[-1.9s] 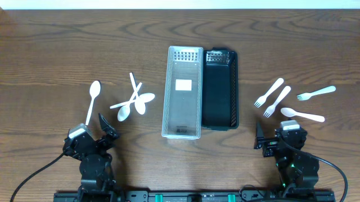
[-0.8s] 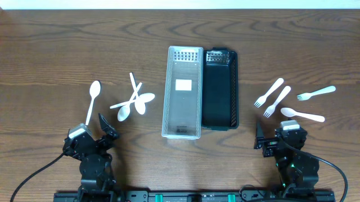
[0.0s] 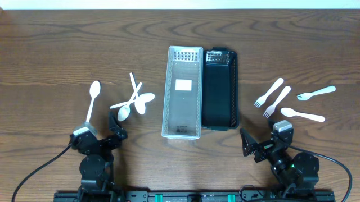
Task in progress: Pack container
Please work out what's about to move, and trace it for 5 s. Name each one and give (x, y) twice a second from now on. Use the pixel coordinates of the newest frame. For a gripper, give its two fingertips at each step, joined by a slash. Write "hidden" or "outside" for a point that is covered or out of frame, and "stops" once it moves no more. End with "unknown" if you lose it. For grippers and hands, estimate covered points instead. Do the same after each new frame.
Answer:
white plastic spoon: (301, 115) (301, 115) (301, 115) (301, 115) (301, 115) (302, 114) (304, 108) (306, 102) (293, 86) (222, 72) (220, 95)
robot's left gripper: (85, 123)/(112, 113) (85, 117)/(113, 106) (83, 104)/(115, 95) (86, 104)/(118, 96) stops
robot's right gripper: (242, 129)/(267, 121) (253, 111)/(281, 107) (268, 74)/(298, 76) (293, 86)/(316, 106) (307, 105)/(318, 127) (304, 108)/(311, 128) (303, 111)/(308, 128) (304, 118)/(304, 119) (301, 74)/(302, 74) (222, 68)/(223, 68) (221, 74)/(239, 74)

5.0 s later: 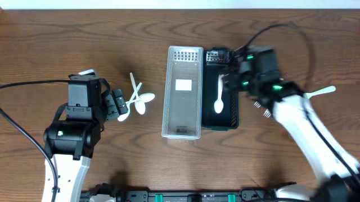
pale teal plastic fork: (316, 93) (316, 93) (316, 93) (316, 93) (316, 93) (317, 94) (321, 101) hidden (208, 76) (209, 86) (210, 88)
robot's right gripper: (221, 74)/(239, 74) (315, 84)/(325, 99) (313, 82)/(319, 98) (316, 80)/(323, 95) (318, 89)/(326, 102) (316, 93)/(324, 105) (318, 101)/(320, 104) (296, 88)/(296, 88) (216, 65)/(216, 65) (209, 86)/(224, 88) (268, 61)/(289, 71)

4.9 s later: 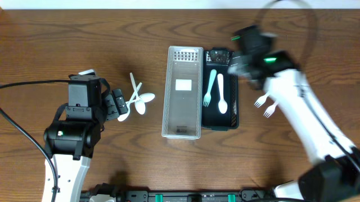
white plastic fork: (277, 102) (277, 102) (278, 103) (280, 102) (263, 89) (227, 83) (214, 95) stops
white plastic fork: (269, 93) (269, 93) (269, 93) (269, 93) (269, 93) (269, 93) (269, 93) (269, 93) (269, 93) (261, 87) (253, 81)
robot's right gripper: (241, 63)/(264, 70) (289, 87)/(305, 100) (273, 99)/(285, 109) (279, 108)/(279, 109) (267, 70)/(268, 70) (222, 86)/(222, 86) (226, 74)/(243, 77) (277, 81)/(288, 90) (268, 87)/(278, 96) (273, 93)/(275, 95) (283, 70)/(285, 71)

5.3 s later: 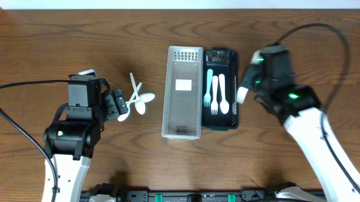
white plastic fork: (249, 77) (218, 97) stops
robot's left gripper: (87, 104)/(118, 96) (87, 104)/(118, 96) (92, 107)/(123, 99) (105, 93)/(132, 84) (120, 92)/(141, 88) (126, 85)/(140, 83) (129, 84)/(141, 82) (132, 81)/(139, 79) (130, 83)/(141, 81) (123, 94)/(137, 91) (117, 88)/(132, 86)
robot's right gripper: (249, 71)/(251, 72) (212, 86)/(227, 87) (268, 62)/(293, 72) (276, 81)/(300, 94) (275, 83)/(300, 97) (274, 85)/(300, 100) (274, 89)/(300, 103) stops

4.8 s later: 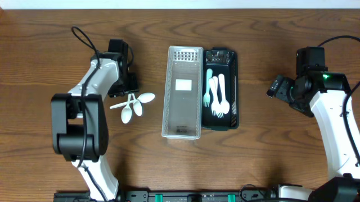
thin-handled white spoon: (128, 104) (128, 104) (128, 104) (128, 103) (129, 93) (130, 84) (173, 98) (181, 109) stops
thin-handled white spoon: (134, 98) (135, 98) (135, 98) (136, 99) (139, 102) (142, 105) (142, 105) (142, 105) (142, 105) (142, 105) (140, 108)
thin-handled white spoon: (134, 100) (134, 100) (134, 100) (135, 101) (137, 105) (140, 110) stops
robot's left gripper: (120, 93)/(134, 91) (113, 89)/(129, 87) (115, 97)/(131, 98) (118, 97)/(133, 98) (125, 98)/(126, 98) (122, 78)/(123, 78) (180, 81)/(181, 81) (165, 93)/(184, 94) (121, 88)/(143, 81) (129, 102)/(145, 96) (138, 103)/(139, 102)

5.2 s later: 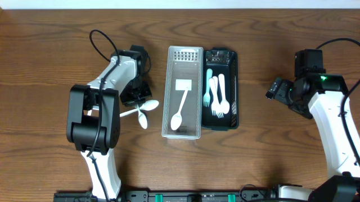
thin-handled white spoon: (139, 110) (160, 79) (183, 103) (184, 112) stops
thin-handled white spoon: (139, 109) (139, 109) hidden (139, 109) (139, 109) (139, 109) (139, 109) (138, 112) (128, 105) (128, 124) (129, 130)
robot's left gripper: (137, 107)/(138, 107) (165, 71)/(166, 71) (174, 94)/(186, 98) (129, 86)/(150, 90) (114, 93)/(131, 103) (133, 107)/(142, 119) (137, 110)/(144, 121) (139, 113)/(139, 114) (129, 86)/(130, 86) (147, 88)/(148, 89) (122, 113)/(142, 112)

